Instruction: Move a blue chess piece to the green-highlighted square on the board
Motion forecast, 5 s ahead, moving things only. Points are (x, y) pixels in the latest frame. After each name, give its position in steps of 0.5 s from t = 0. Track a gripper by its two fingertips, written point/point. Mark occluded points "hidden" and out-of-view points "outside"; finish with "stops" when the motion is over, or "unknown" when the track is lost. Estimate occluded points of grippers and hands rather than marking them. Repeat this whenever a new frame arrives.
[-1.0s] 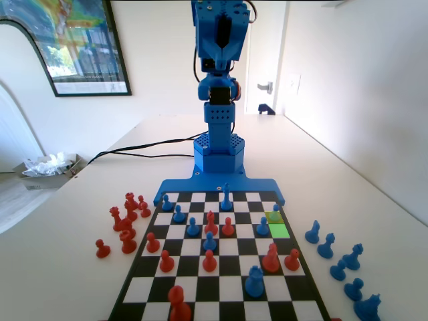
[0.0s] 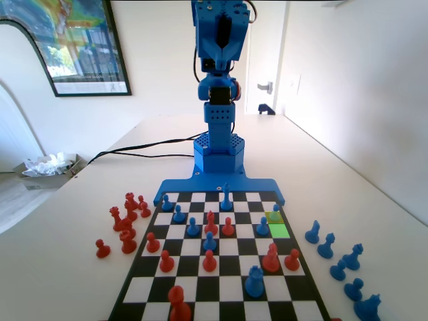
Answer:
gripper: (215, 85)/(215, 85) (215, 85)/(215, 85) (216, 85)/(216, 85) (235, 73)/(235, 73) (266, 122)/(266, 122) (276, 172)/(280, 171) (272, 201)/(279, 200) (269, 211)/(277, 211) (269, 219)/(278, 219) (270, 224)/(279, 224) (273, 226)/(274, 226)

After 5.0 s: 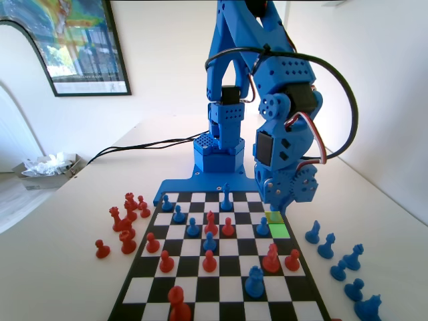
blue pawn: (276, 213) (281, 215) (286, 221) (282, 225) stops
gripper: (273, 226)/(274, 226) (277, 227)/(279, 226) (282, 237)/(284, 237) (276, 235)/(277, 235) (275, 236)/(291, 236) (282, 229)/(291, 229) (291, 187)/(291, 187) (265, 102)/(265, 102) (236, 97)/(236, 97) (225, 92)/(225, 92) (215, 86)/(216, 86)

